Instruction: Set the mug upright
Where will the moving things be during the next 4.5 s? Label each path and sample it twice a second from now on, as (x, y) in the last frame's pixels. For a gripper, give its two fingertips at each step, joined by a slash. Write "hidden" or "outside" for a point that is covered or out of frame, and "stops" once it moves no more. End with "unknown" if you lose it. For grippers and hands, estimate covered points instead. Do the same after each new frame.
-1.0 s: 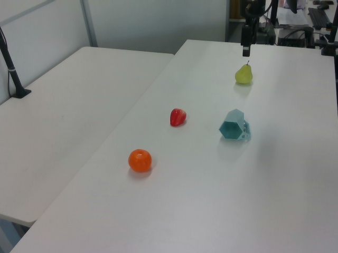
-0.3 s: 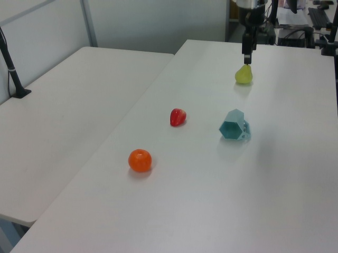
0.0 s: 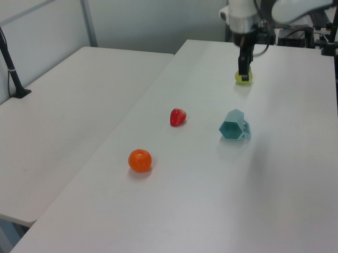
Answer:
teal hexagonal mug: (234, 125) (234, 125) (235, 125) (235, 125) (234, 121) (235, 109) (232, 108) (218, 121) (217, 128) (217, 128)
gripper: (250, 61)/(246, 78) (241, 91)/(236, 114) (238, 109)/(233, 133) (238, 109)/(234, 128) (236, 109)/(235, 115) (238, 101)/(238, 102) (237, 94)/(237, 95) (218, 114)/(217, 115) (217, 118)/(216, 119) (225, 92)/(223, 104)

